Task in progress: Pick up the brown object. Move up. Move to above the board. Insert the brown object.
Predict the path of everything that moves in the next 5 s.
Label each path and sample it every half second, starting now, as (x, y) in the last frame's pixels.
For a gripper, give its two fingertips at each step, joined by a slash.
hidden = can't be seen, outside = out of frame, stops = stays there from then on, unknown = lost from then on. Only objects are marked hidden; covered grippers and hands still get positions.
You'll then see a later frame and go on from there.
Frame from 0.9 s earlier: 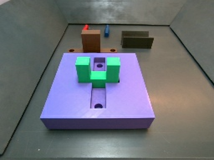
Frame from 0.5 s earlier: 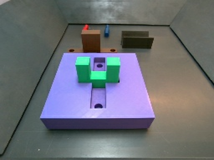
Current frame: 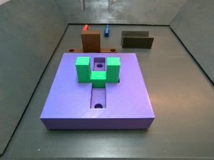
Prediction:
brown T-shaped block: (92, 45) (92, 45) (92, 45) (92, 45) (93, 45) (94, 45) (95, 44) (93, 44) (93, 43) (91, 33) (88, 7)
gripper: (109, 11)/(84, 10) (103, 22)/(77, 22) (102, 29)/(77, 28) (105, 33)/(81, 33) (107, 40)/(83, 39) (106, 42)/(83, 41) (100, 41)/(89, 40) (99, 41)/(88, 41) (96, 43)/(85, 42) (96, 31)/(85, 30) outside

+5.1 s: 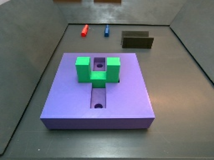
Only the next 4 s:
brown T-shaped block: (87, 1) hidden hidden (102, 2) (102, 7) (105, 14) (105, 22) (99, 39) (95, 57)
gripper: outside outside outside outside outside outside outside (97, 7)/(97, 1) (96, 42)/(96, 33)

